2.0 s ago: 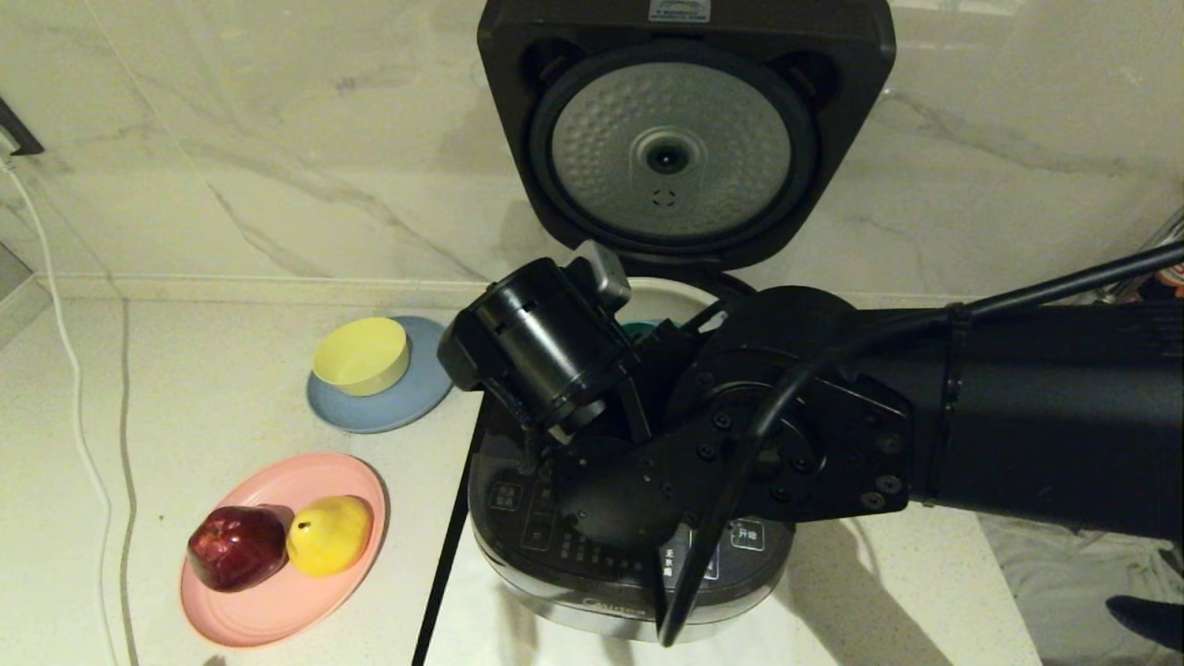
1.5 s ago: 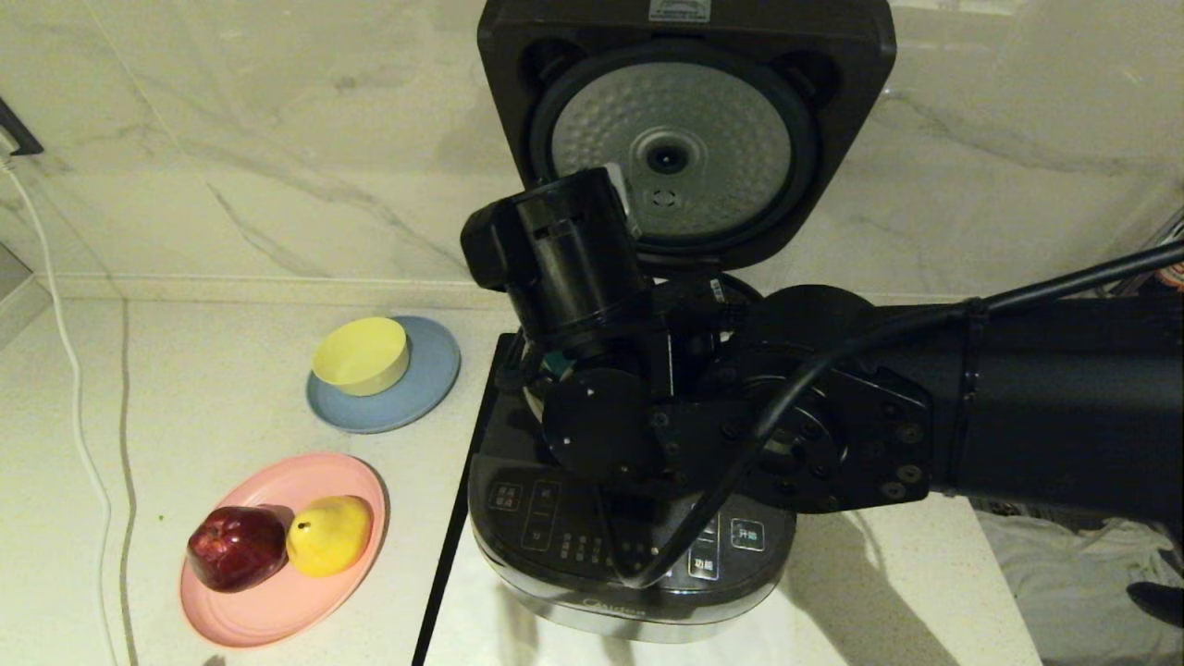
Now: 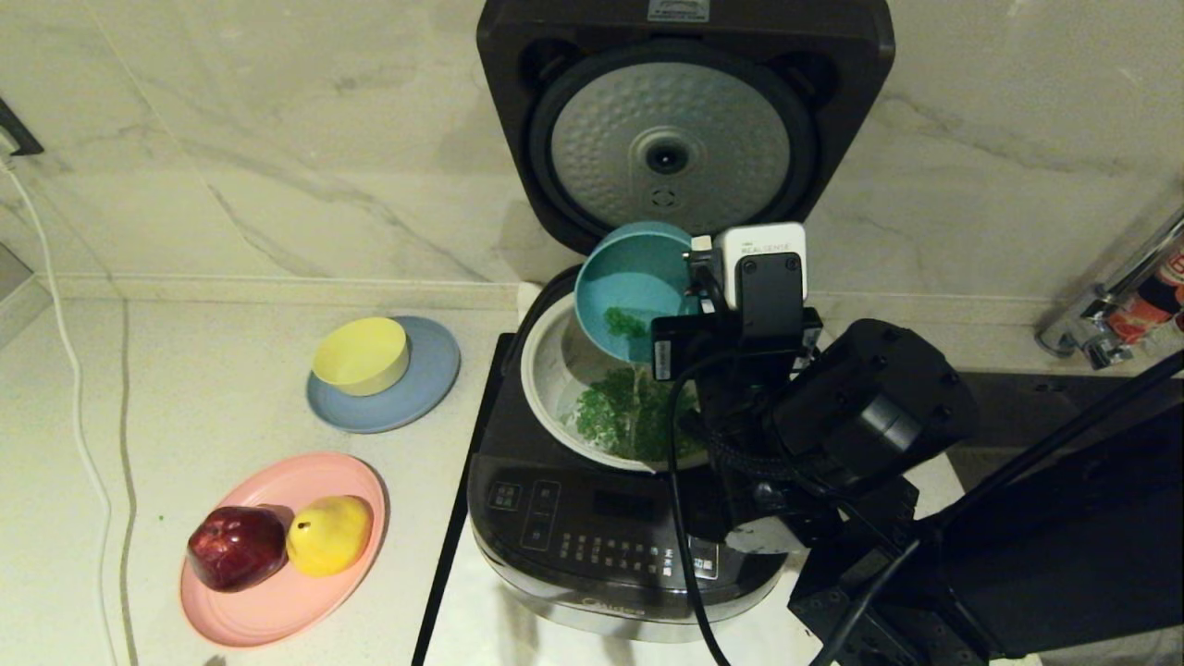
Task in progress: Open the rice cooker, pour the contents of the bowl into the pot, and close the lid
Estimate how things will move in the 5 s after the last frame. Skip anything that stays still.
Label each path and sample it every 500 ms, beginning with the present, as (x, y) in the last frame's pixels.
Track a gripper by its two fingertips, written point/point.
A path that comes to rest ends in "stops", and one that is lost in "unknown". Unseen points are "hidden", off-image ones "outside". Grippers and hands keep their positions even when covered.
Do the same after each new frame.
teal bowl: (644, 294) (633, 296) (637, 288) (644, 267) (650, 269) (701, 336) (927, 427) (1110, 482) (1182, 490) hidden hidden
black robot gripper: (686, 292)/(697, 292) (676, 296)/(687, 296) (679, 289)/(691, 289) (688, 269)/(699, 269) (701, 269)/(712, 271) (742, 321)/(753, 328) (959, 412)/(970, 422) (1097, 464)/(1108, 475) outside outside outside

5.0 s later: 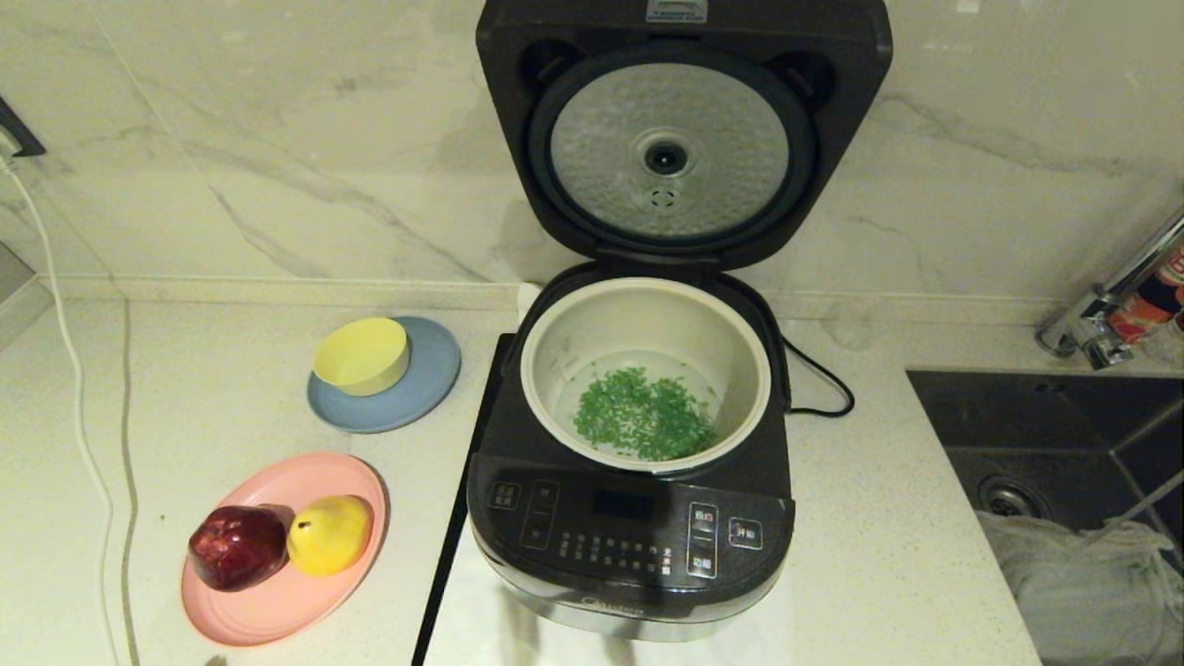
teal bowl: hidden hidden hidden (1182, 466) (1174, 458) (1097, 451) (984, 416) (863, 372) (731, 327) (668, 321) (651, 286)
black robot gripper: outside outside outside outside outside (1125, 470)/(1134, 480) (1011, 421)/(1022, 430) (893, 368)/(903, 377) (765, 321)/(776, 329) (698, 313)/(709, 319) (681, 285)/(692, 291)

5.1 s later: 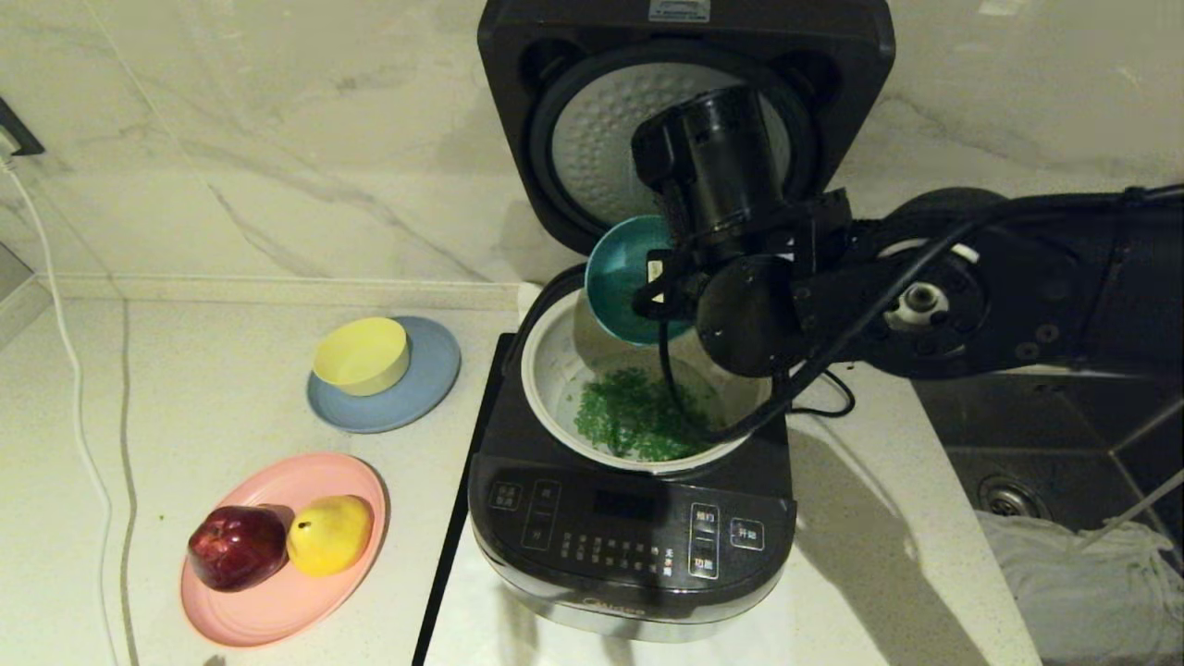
teal bowl: (649, 281) (632, 275) (645, 239) (641, 239) (630, 249) (632, 250) (633, 246) (636, 244) (640, 241) (643, 239) (640, 253)
black robot gripper: (679, 281)/(690, 287) (664, 277)/(675, 280) (681, 244)/(692, 246) (678, 245)/(689, 246) (669, 251)/(680, 251) (671, 252)/(682, 252) (672, 248)/(683, 248) (675, 245)/(686, 244) (679, 241)/(690, 240) (682, 237)/(693, 235) (678, 250)/(689, 247)

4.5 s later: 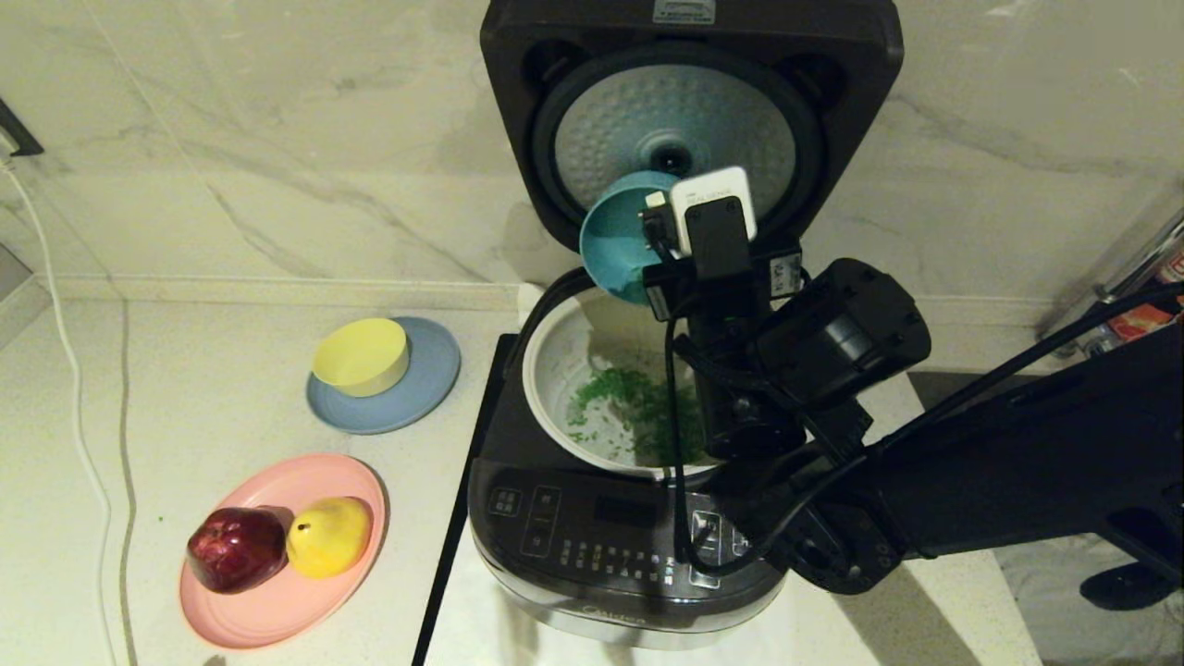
teal bowl: (644, 239) (640, 254) (636, 270) (631, 279) (631, 273) (629, 244) (630, 235) (636, 230) (673, 218) (793, 310) (978, 477)
black robot gripper: (683, 237)/(694, 235) (677, 251)/(688, 248) (672, 265)/(683, 261) (666, 274)/(677, 270) (666, 268)/(677, 265) (668, 242)/(679, 240) (672, 233)/(683, 231) (678, 226)/(690, 224) (725, 209)/(736, 211) (834, 272)/(846, 280) (1007, 438)/(1018, 449)

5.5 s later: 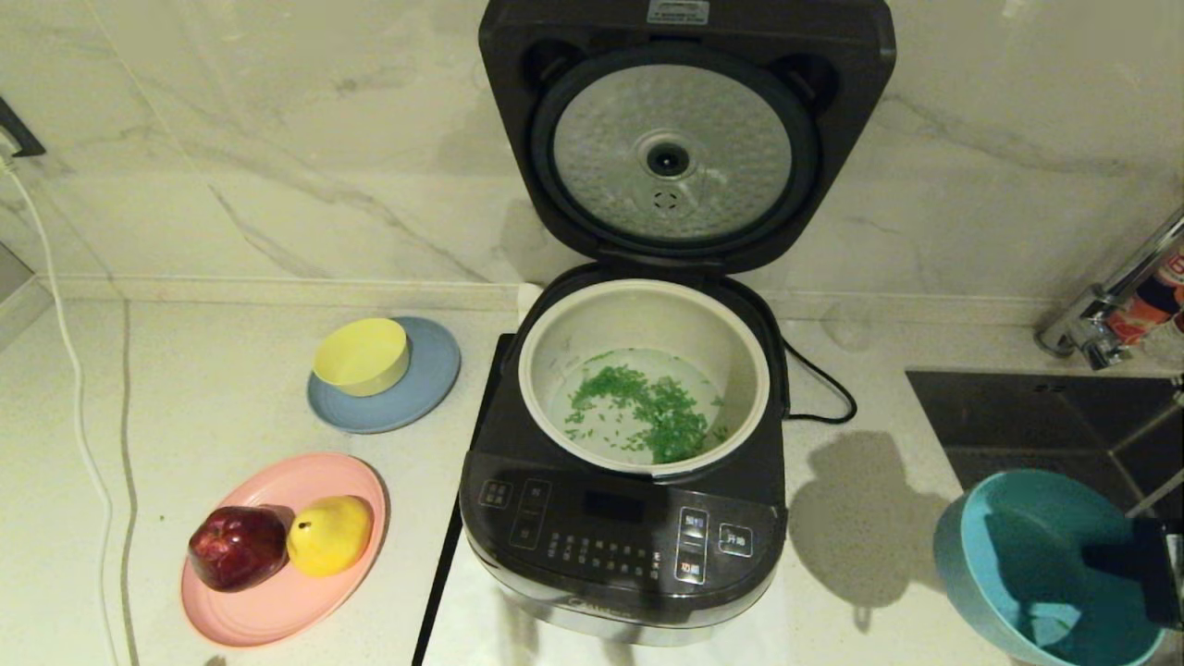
teal bowl: (1054, 572) (984, 589) (942, 579) (929, 568) (916, 557) stops
black robot gripper: (1086, 553)/(1095, 564) (1017, 590)/(1026, 599) (973, 583)/(982, 590) (948, 565)/(965, 572) (923, 548)/(947, 553) (990, 492)/(1005, 523) (1088, 462)/(1114, 524) outside (1112, 455)/(1153, 503) (1101, 485)/(1160, 512) (1051, 487)/(1128, 507)

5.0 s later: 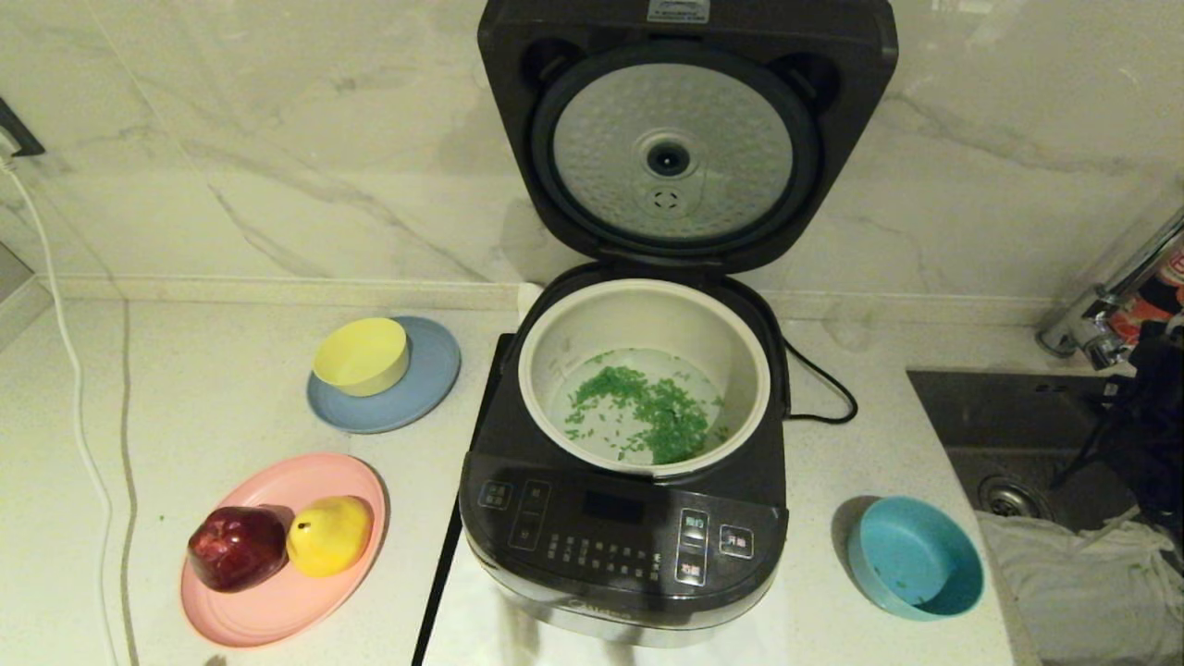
black robot gripper: (1051, 487)/(1128, 507) (1028, 465)/(1108, 485) (1010, 444)/(1090, 466) (1001, 435)/(1080, 460) (996, 428)/(1077, 455) (1013, 429)/(1091, 457) (1058, 405)/(1145, 426) outside outside outside outside

